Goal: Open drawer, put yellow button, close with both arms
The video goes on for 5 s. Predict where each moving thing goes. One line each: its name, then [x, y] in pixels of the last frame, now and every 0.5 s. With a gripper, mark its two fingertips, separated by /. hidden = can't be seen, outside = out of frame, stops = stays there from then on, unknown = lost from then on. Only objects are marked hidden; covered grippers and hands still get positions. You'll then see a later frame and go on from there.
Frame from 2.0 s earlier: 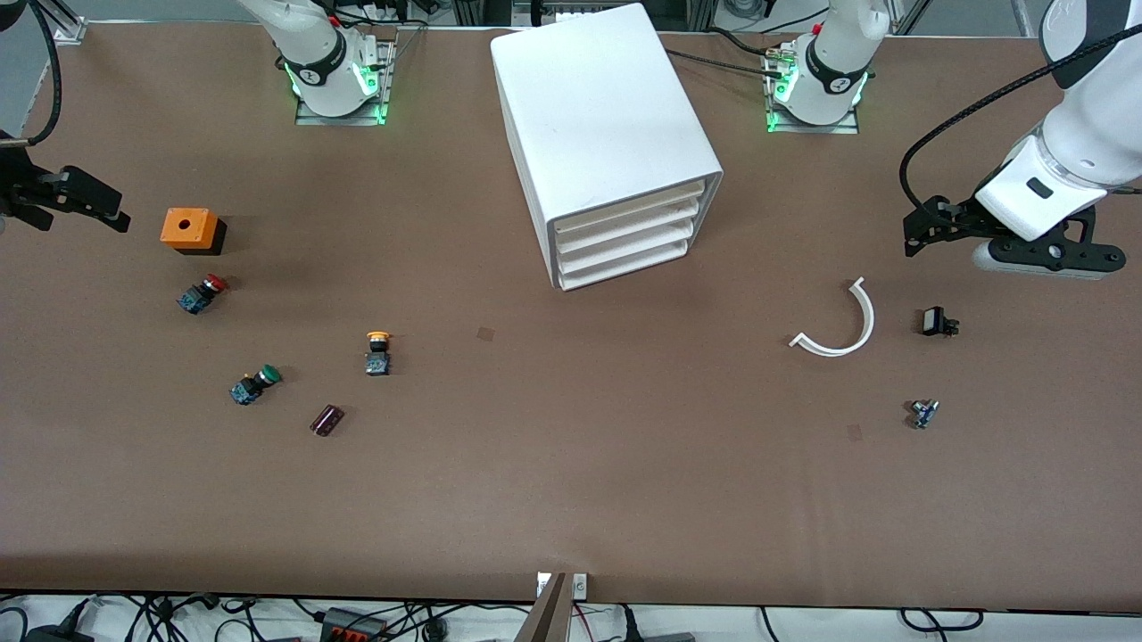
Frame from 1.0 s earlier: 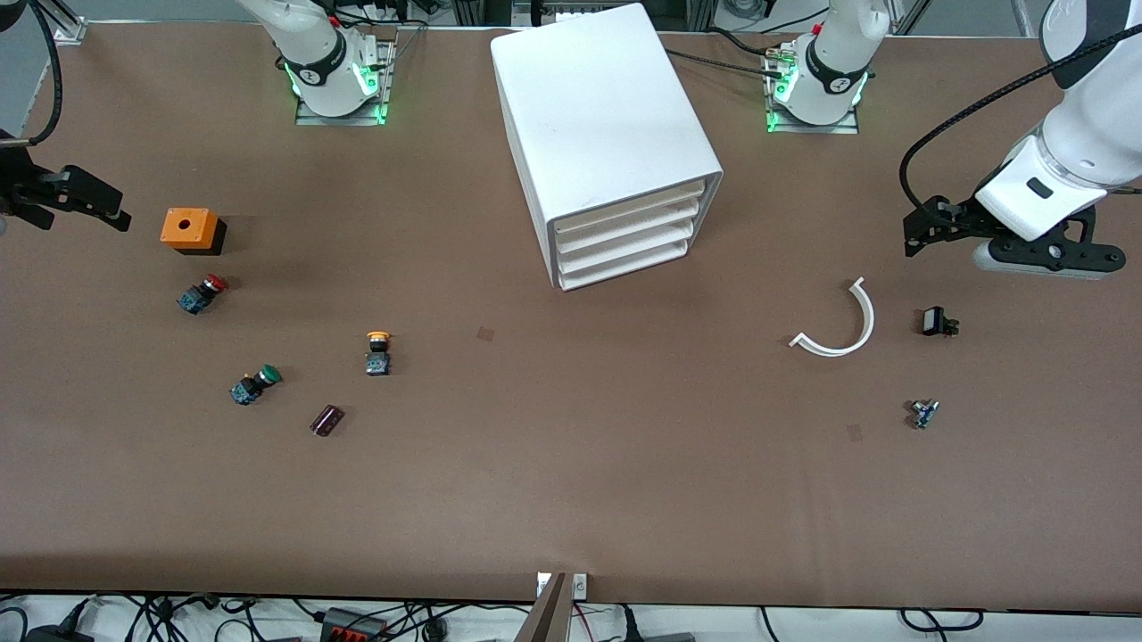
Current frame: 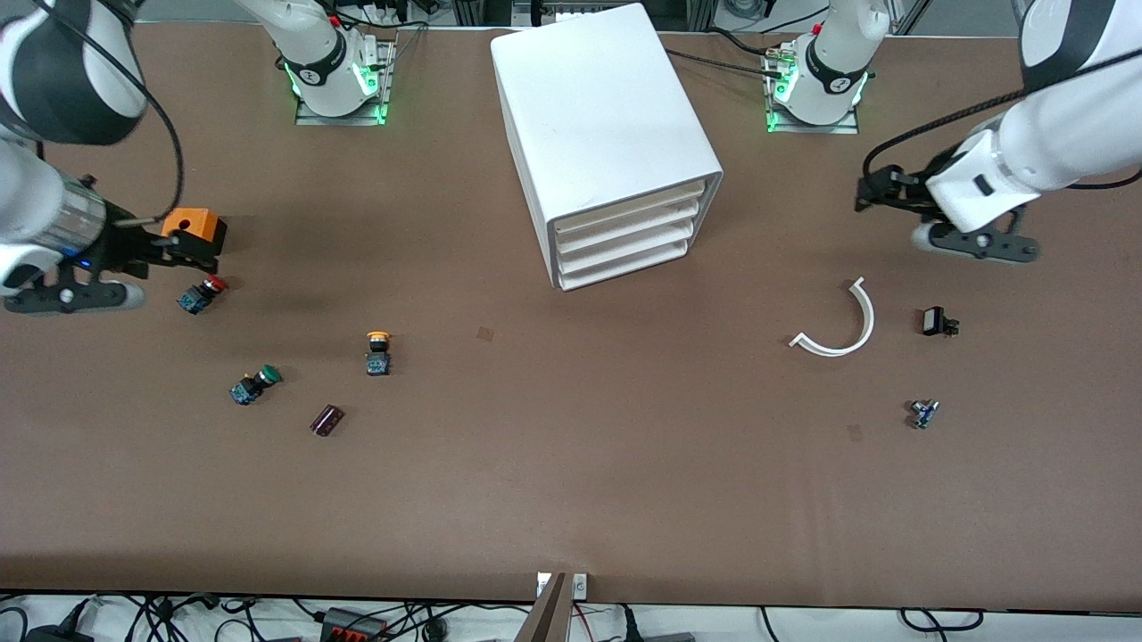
yellow push button: [378, 353] [378, 353] [378, 353] [378, 353] [378, 353] [378, 353] [377, 358] [371, 369] [409, 364] [476, 344] [552, 301]
white cabinet drawer: [605, 125] [605, 125] [605, 125] [605, 125] [605, 125] [605, 125] [605, 125] [606, 134] [615, 165] [623, 184] [625, 187]
robot's left gripper: [855, 205]/[915, 216] [745, 187]/[779, 217] [688, 223]/[698, 256] [661, 210]/[668, 236] [651, 196]/[655, 221] [648, 194]/[650, 215] [646, 199]/[647, 206] [648, 202]/[648, 208] [657, 237]/[657, 243] [665, 257]/[665, 265] [693, 253]/[706, 279]
robot's right gripper: [148, 273]/[212, 269] [227, 327]/[284, 320] [295, 370]/[346, 360] [334, 377]/[383, 368] [347, 372]/[394, 362] [354, 365]/[396, 357] [363, 366]/[384, 362] [351, 383]/[374, 378] [391, 385]/[417, 377] [457, 357]/[483, 349] [538, 309]/[564, 300]

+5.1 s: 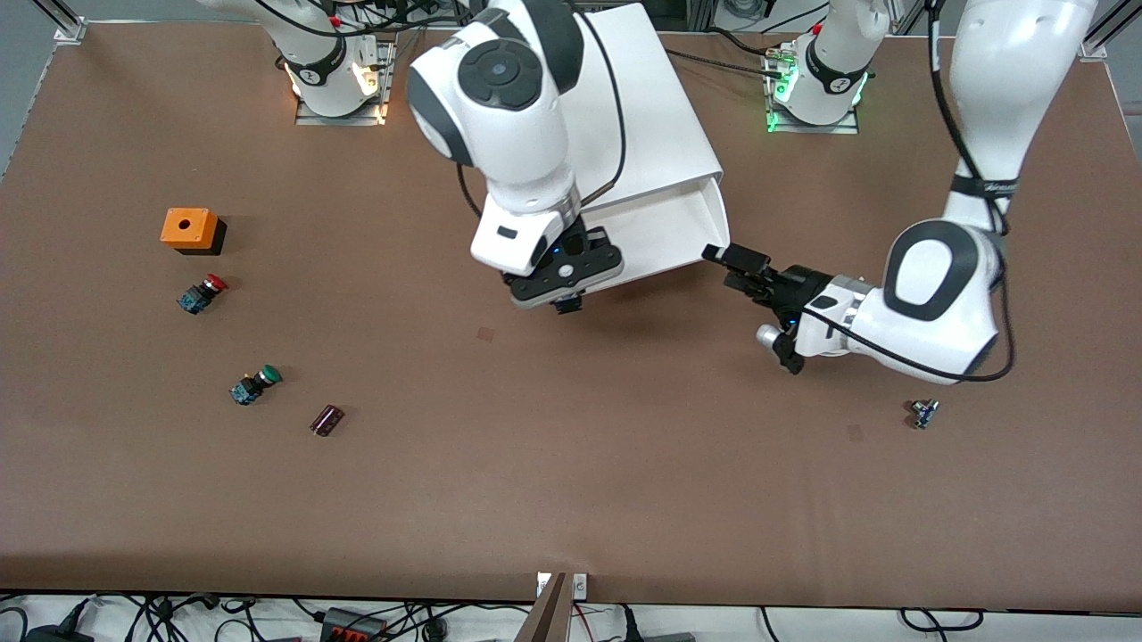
yellow push button: [566, 292] [612, 268] [630, 255] [629, 248] [632, 246] [632, 248] hidden [632, 248] [632, 247] [632, 246] hidden
white cabinet drawer: [625, 187] [625, 187] [625, 187] [625, 187] [625, 187] [625, 187] [625, 187] [625, 187] [625, 186] [624, 183] [617, 163]
robot's left gripper: [703, 251]/[722, 276] [751, 259]/[799, 269] [791, 274]/[850, 280] [806, 281]/[864, 284] [805, 282]/[864, 284] [803, 281]/[862, 283] [790, 305]/[849, 301] [688, 325]/[744, 317] [648, 306]/[701, 295] [628, 286]/[681, 276] [621, 249]/[673, 241]
robot's right gripper: [551, 300]/[577, 291] [598, 276]/[623, 268] [614, 266]/[638, 258] [612, 258]/[635, 250] [617, 258]/[639, 250] [607, 263]/[654, 247] [543, 288]/[605, 276] [382, 338]/[448, 338] [274, 354]/[340, 359] [253, 342]/[319, 345] [162, 332]/[230, 338]

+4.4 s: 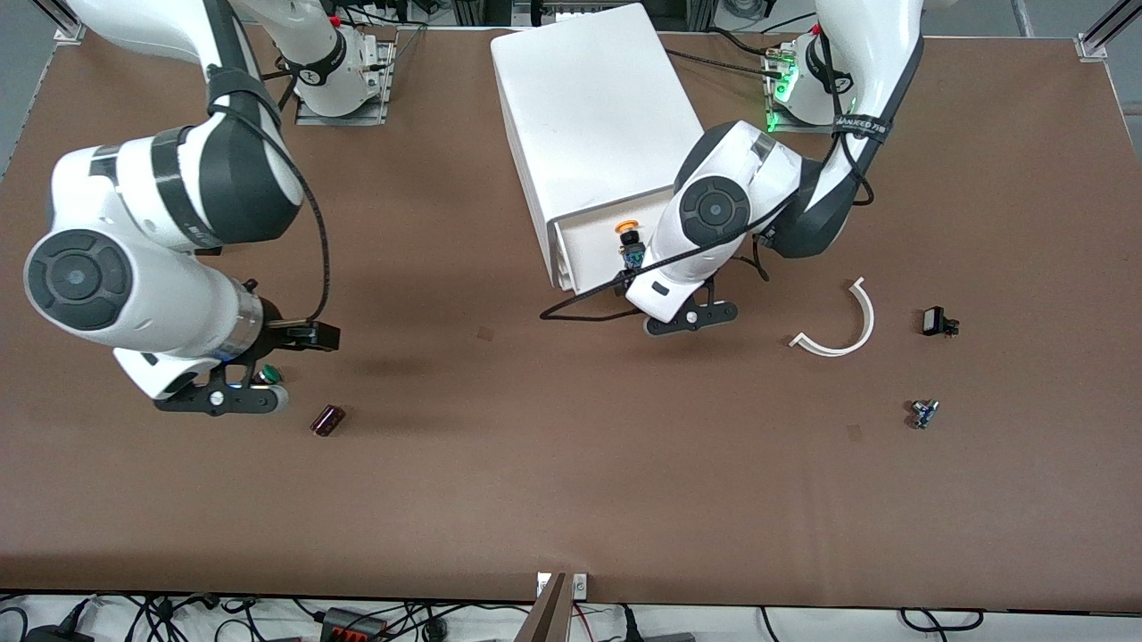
yellow push button: [632, 246] hidden hidden hidden [612, 193] stops
white cabinet drawer: [625, 185] [618, 165] [611, 144] [605, 125] stops
robot's left gripper: [629, 289]/[681, 279] [622, 251]/[674, 244] [615, 236]/[666, 227] [609, 229]/[660, 220] [637, 259]/[689, 246] [731, 288]/[788, 279] [847, 283]/[909, 291] [902, 260]/[969, 273] [916, 254]/[985, 265] stops
robot's right gripper: [259, 341]/[325, 344] [170, 334]/[239, 340] [124, 312]/[193, 321] [6, 279]/[83, 287] [7, 257]/[83, 264] [35, 227]/[107, 234] [40, 225]/[113, 231] [44, 226]/[117, 232] stops

